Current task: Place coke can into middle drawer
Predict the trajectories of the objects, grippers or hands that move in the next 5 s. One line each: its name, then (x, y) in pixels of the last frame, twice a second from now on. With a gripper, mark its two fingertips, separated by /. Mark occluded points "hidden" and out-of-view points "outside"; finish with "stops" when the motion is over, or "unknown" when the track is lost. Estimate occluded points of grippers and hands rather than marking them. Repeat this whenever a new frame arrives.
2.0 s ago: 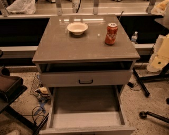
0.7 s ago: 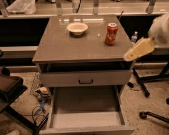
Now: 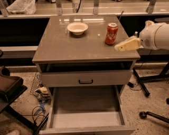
red coke can: (111, 34) (111, 34) (111, 34) (111, 34) (111, 34) (111, 34) (111, 34) (111, 34) (111, 33) (111, 30) (113, 32)
robot gripper: (116, 48)/(119, 45) (115, 34)/(119, 31) (111, 32)/(116, 28) (108, 31)/(113, 26) (103, 27)/(108, 24) (103, 30)/(109, 25) (102, 32)/(110, 27) (104, 32)/(114, 26) (105, 31)/(113, 27) (104, 29)/(113, 24) (105, 32)/(114, 25)

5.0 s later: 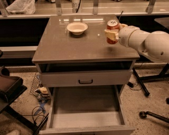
red coke can: (113, 32) (116, 42) (127, 56) (130, 67) (121, 75) (110, 85) (99, 95) (93, 100) (90, 101) (85, 100) (79, 101)
robot gripper: (105, 32)/(114, 25) (109, 43)/(118, 35) (119, 56)/(129, 48) (123, 68)/(132, 59) (115, 77)/(123, 67) (104, 88)/(112, 77) (95, 99)/(101, 87) (89, 104)/(93, 92) (86, 104)/(90, 93) (82, 104)/(85, 93) (75, 105)/(79, 94)

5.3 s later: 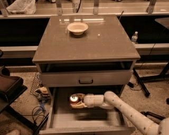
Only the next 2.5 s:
red coke can: (74, 102) (71, 106) (70, 113) (69, 113) (69, 114) (70, 114)
robot gripper: (71, 105)/(74, 95) (68, 110)/(71, 99) (67, 117)/(70, 105) (66, 117)/(69, 105) (67, 120)/(69, 103) (68, 124)/(68, 102)

